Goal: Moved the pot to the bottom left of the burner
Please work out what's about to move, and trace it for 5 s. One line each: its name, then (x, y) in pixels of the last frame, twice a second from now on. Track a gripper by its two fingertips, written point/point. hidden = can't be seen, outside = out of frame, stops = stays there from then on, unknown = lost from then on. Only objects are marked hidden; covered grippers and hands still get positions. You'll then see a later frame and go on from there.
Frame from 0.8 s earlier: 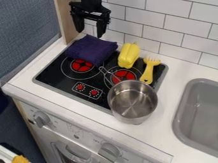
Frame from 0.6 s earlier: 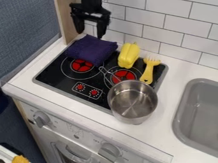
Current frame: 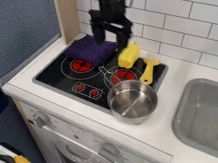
silver metal pot: (132, 101) (132, 101) (132, 101) (133, 100) (134, 98) (116, 69) (83, 43) (67, 53) (56, 63) (54, 65) (54, 71)
black robot gripper: (99, 44)/(120, 52) (124, 81)/(145, 97) (135, 105)/(152, 124) (141, 115)/(153, 130) (143, 115)/(149, 122) (131, 83)/(135, 86) (103, 52)/(106, 54) (84, 60)/(88, 62) (73, 71)/(76, 73) (72, 73)/(75, 74) (70, 75)/(73, 77)

